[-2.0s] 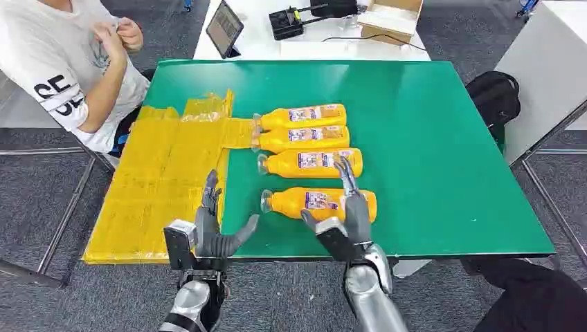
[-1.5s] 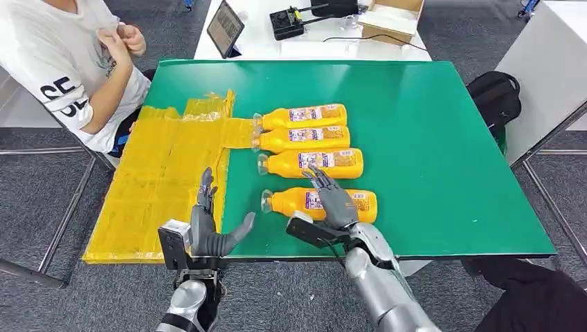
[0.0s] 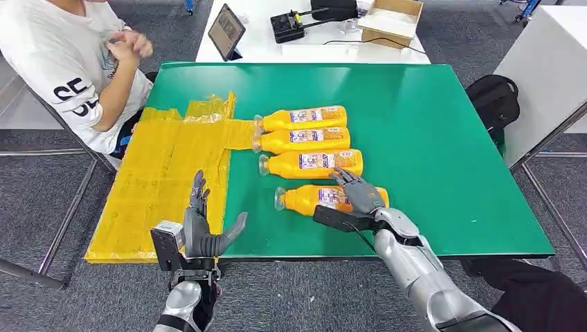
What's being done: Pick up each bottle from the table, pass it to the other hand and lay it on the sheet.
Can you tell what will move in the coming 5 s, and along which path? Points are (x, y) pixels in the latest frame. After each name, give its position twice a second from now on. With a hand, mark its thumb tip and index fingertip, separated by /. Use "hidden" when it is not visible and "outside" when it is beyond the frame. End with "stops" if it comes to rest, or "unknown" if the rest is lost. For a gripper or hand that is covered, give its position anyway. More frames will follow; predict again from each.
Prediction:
orange detergent bottle: (332, 200) (334, 184) (337, 168) (339, 152) (350, 157) (263, 207) (254, 214) (245, 214) (242, 215) (243, 210) (226, 178)
orange detergent bottle: (312, 163) (312, 163) (312, 163) (312, 163) (312, 163) (319, 167) (334, 203) (333, 209) stops
left robot hand: (244, 214)/(200, 172) (246, 214)/(203, 172) (249, 215)/(206, 172) (251, 216)/(209, 172) (264, 223)/(230, 172) (276, 235)/(243, 190) (275, 233)/(252, 196) (267, 224)/(250, 196) (263, 222)/(253, 194) (267, 217)/(257, 189) (248, 181)/(229, 160)
right robot hand: (323, 211)/(332, 174) (329, 202)/(343, 165) (335, 194)/(354, 156) (341, 185)/(365, 147) (348, 191)/(377, 151) (275, 244)/(288, 196) (267, 252)/(278, 204) (260, 253)/(269, 204) (255, 255)/(264, 201) (249, 259)/(262, 191) (263, 238)/(271, 178)
person's right hand (left in image): (125, 41)/(108, 43) (130, 39)/(124, 46) (135, 37)/(139, 48) (139, 35)/(154, 50) (172, 64)/(181, 72) (289, 160)/(302, 166) (299, 182)/(309, 193) (262, 134)/(269, 146) (105, 5)/(117, 2) outside (131, 5)/(128, 0)
person's left hand (right in image): (126, 32)/(114, 37) (126, 30)/(116, 35) (126, 27)/(117, 33) (126, 25)/(119, 31) (174, 51)/(182, 58) (166, 55)/(174, 58) (166, 55)/(174, 58) (166, 55)/(174, 58) (167, 54)/(174, 58) (171, 50)/(175, 58) (165, 54)/(172, 59)

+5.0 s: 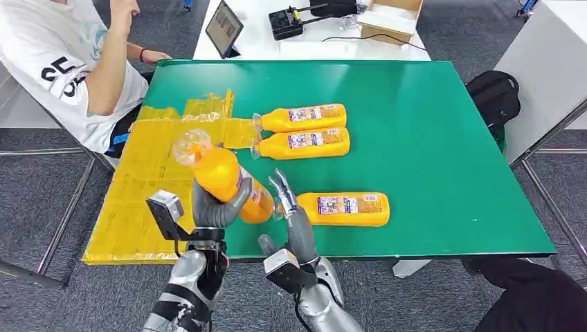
orange detergent bottle: (226, 178) (211, 168) (179, 147) (156, 160) (155, 167) (163, 181) (168, 190) stops
left robot hand: (248, 181)/(229, 160) (235, 170)/(211, 151) (198, 161)/(172, 120) (183, 171)/(162, 130) (181, 177)/(165, 139) (185, 193)/(179, 157) (188, 204)/(188, 169) (192, 198)/(187, 162) (198, 190)/(185, 155) (191, 184)/(167, 153) (172, 169)/(122, 146)
right robot hand: (263, 238)/(271, 178) (276, 231)/(281, 171) (307, 216)/(320, 153) (319, 220)/(337, 147) (320, 219)/(338, 147) (315, 218)/(329, 149) (310, 217)/(322, 151) (308, 217)/(318, 152) (307, 216)/(316, 155) (306, 214)/(316, 157) (299, 213)/(310, 159)
person's right hand (left in image): (131, 5)/(128, 0) (143, 20)/(137, 0) (138, 37)/(149, 48) (138, 38)/(149, 51) (140, 39)/(150, 54) (141, 45)/(150, 59) (143, 49)/(150, 62) (143, 50)/(151, 63) (139, 55)/(148, 66) (133, 75)/(144, 84) (138, 117)/(150, 125)
person's left hand (right in image): (165, 54)/(172, 59) (158, 30)/(150, 36) (137, 23)/(129, 29) (139, 26)/(133, 32) (153, 27)/(160, 39) (162, 43)/(171, 51) (168, 54)/(176, 59) (171, 55)/(180, 59) (172, 57)/(180, 61) (172, 59)/(179, 62) outside
second person's hand: outside (565, 323)/(532, 307) (537, 310)/(505, 294) (512, 305)/(482, 290) (496, 305)/(471, 293) (495, 303)/(467, 292) (500, 300)/(468, 290) (504, 301)/(472, 291) (519, 302)/(486, 292) (541, 302)/(508, 291) outside

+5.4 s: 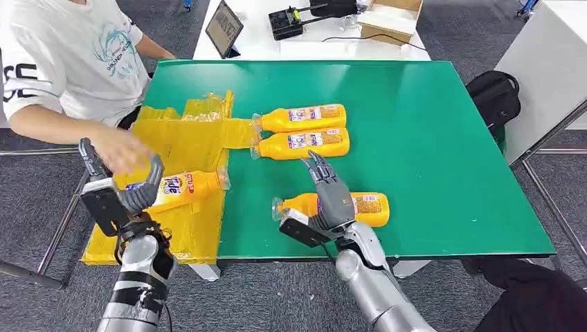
orange detergent bottle: (170, 189) (172, 149) (176, 105) stops
orange detergent bottle: (333, 209) (336, 206) (336, 205) (335, 207) (333, 206) (331, 196) (335, 188) (356, 165) (376, 142) (334, 163) (312, 173)
orange detergent bottle: (302, 143) (302, 143) (302, 143) (302, 143) (302, 143) (302, 143) (302, 143) (302, 143) (302, 143) (312, 158) (319, 200)
left robot hand: (157, 158)/(85, 140) (179, 176)/(108, 151) (193, 180)/(125, 150) (196, 183)/(130, 154) (200, 186)/(138, 156) (210, 185)/(150, 154) (212, 185)/(152, 154) (218, 188)/(162, 156) (224, 191)/(171, 158) (259, 211)/(225, 160) (271, 219)/(241, 163)
right robot hand: (293, 213)/(305, 160) (312, 216)/(321, 175) (316, 220)/(322, 180) (333, 218)/(343, 179) (348, 215)/(361, 179) (354, 209)/(365, 180) (358, 206)/(371, 179) (369, 198)/(395, 168) (379, 190)/(420, 156) (350, 208)/(382, 167) (332, 217)/(361, 175)
person's right hand (left in image): (142, 151)/(154, 158) (142, 165)/(160, 140) (147, 112)/(172, 98) (147, 88)/(162, 86) (146, 68)/(152, 76) (142, 64)/(149, 73) (149, 68)/(156, 76) (185, 85)/(195, 87) (222, 103)/(233, 99) (262, 153)/(274, 157) (279, 191)/(285, 205)

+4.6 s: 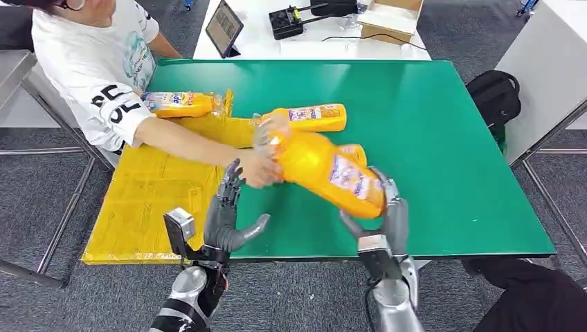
orange detergent bottle: (322, 169) (310, 174) (288, 191) (283, 201) (260, 221) (247, 215) (243, 213) (235, 194) (199, 156) (169, 147) (169, 148)
orange detergent bottle: (315, 161) (320, 209) stops
left robot hand: (267, 216)/(238, 160) (272, 219)/(242, 164) (280, 233)/(249, 182) (280, 239)/(257, 188) (279, 239)/(267, 171) (277, 232)/(256, 174) (272, 227)/(256, 190) (266, 208)/(246, 178) (229, 167)/(198, 145) (196, 157)/(155, 137) (190, 162)/(150, 140)
right robot hand: (342, 213)/(371, 170) (329, 218)/(359, 176) (309, 233)/(332, 189) (298, 241)/(321, 202) (278, 258)/(295, 213) (268, 258)/(283, 214) (263, 258)/(279, 214) (252, 264)/(273, 205) (255, 254)/(266, 191) (289, 240)/(294, 174) (312, 234)/(324, 166)
person's right hand (left in image): (271, 165)/(283, 172) (281, 198)/(286, 214) (251, 129)/(262, 138) (122, 43)/(138, 45) (147, 38)/(154, 44) (154, 24)/(163, 31) (169, 37)/(178, 46) (159, 29)/(169, 38) (134, 14)/(149, 20) (151, 23)/(167, 39) (155, 30)/(170, 46)
second person's hand: outside outside outside outside outside outside outside outside (559, 323)/(532, 314) (518, 313)/(489, 301) (503, 310)/(474, 297)

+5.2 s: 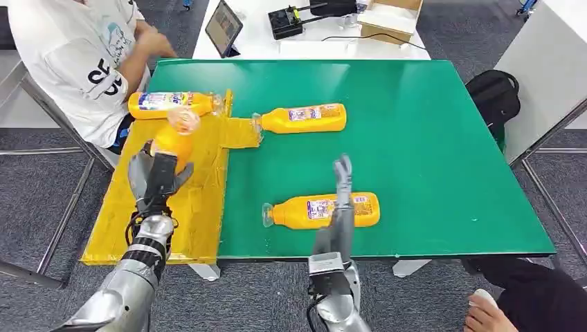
orange detergent bottle: (172, 149) (163, 192) (166, 188) (167, 186) (168, 186) (169, 186) (169, 186) (169, 186) (170, 173) (172, 124) (172, 124)
orange detergent bottle: (323, 211) (323, 211) (323, 211) (323, 211) (323, 211) (323, 211) (323, 211) (323, 210) (326, 206) (330, 203) (331, 202)
left robot hand: (191, 166)/(151, 142) (183, 200)/(168, 171) (189, 196)/(169, 163) (191, 193)/(168, 159) (195, 186)/(175, 155) (203, 176)/(189, 150) (191, 167)/(186, 149) (148, 150)/(113, 152) (185, 177)/(120, 149) (194, 180)/(128, 148) (196, 180)/(132, 147)
right robot hand: (321, 232)/(337, 163) (301, 218)/(344, 158) (285, 216)/(335, 160) (279, 215)/(330, 162) (275, 216)/(324, 164) (271, 219)/(316, 166) (271, 220)/(314, 170) (278, 222)/(306, 174) (323, 219)/(332, 177) (330, 212)/(338, 174) (330, 212)/(338, 173)
person's right hand (left in image): (156, 33)/(170, 47) (151, 25)/(164, 33) (155, 26)/(168, 36) (143, 13)/(155, 22) (143, 14)/(156, 23) (157, 29)/(172, 42) (127, 12)/(138, 14) (122, 87)/(137, 87) (123, 178)/(142, 164) (134, 117)/(146, 102) (105, 44)/(126, 46)
second person's hand: (499, 309)/(471, 297) (500, 309)/(472, 297) (503, 305)/(474, 295) (531, 310)/(492, 293) (560, 316)/(518, 294) (581, 319)/(545, 297) outside outside outside outside outside

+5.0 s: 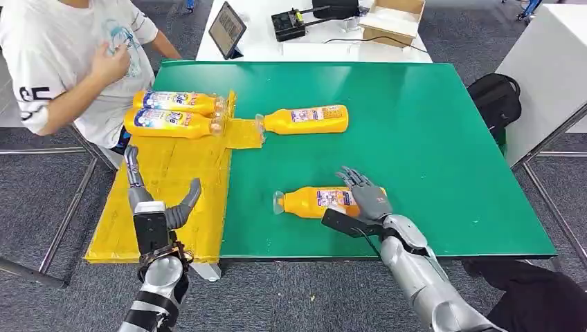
orange detergent bottle: (331, 202) (339, 189) (342, 186) (324, 173) (353, 150) (306, 177) (265, 199) (252, 206) (244, 209) stops
orange detergent bottle: (301, 118) (301, 118) (301, 118) (301, 118) (301, 118) (301, 118) (301, 118) (301, 118) (301, 118) (305, 136) (313, 173)
left robot hand: (196, 180)/(132, 147) (209, 178)/(149, 143) (219, 180)/(162, 143) (232, 186)/(179, 146) (260, 197)/(216, 149) (276, 219)/(247, 165) (280, 227)/(266, 165) (275, 225)/(266, 170) (268, 221)/(262, 178) (267, 220)/(257, 186) (267, 219)/(257, 187)
right robot hand: (330, 212)/(338, 173) (341, 203)/(348, 174) (349, 203)/(353, 175) (338, 201)/(347, 168) (353, 186)/(384, 149) (314, 214)/(339, 171) (282, 237)/(299, 190) (269, 243)/(284, 196) (260, 245)/(273, 199) stops
person's right hand (left in image): (105, 44)/(126, 46) (135, 109)/(144, 116) (132, 113)/(141, 119) (130, 112)/(138, 119) (130, 111)/(138, 118) (130, 111)/(138, 118) (130, 111)/(138, 118) (139, 84)/(147, 94) (150, 50)/(157, 63) (248, 124)/(263, 109) (271, 186)/(286, 163)

